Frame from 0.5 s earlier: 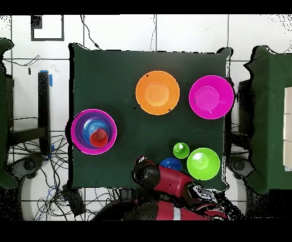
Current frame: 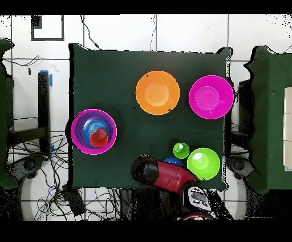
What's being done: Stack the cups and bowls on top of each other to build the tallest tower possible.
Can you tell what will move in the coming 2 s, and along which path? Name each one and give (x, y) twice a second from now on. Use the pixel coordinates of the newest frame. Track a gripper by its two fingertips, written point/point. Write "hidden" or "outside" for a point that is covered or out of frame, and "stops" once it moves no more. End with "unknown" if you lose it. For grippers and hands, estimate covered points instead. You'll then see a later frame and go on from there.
gripper: (149, 161)/(154, 167) (159, 154)/(165, 161) (171, 152)/(176, 159) (175, 157)/(180, 164) (172, 164)/(177, 171)

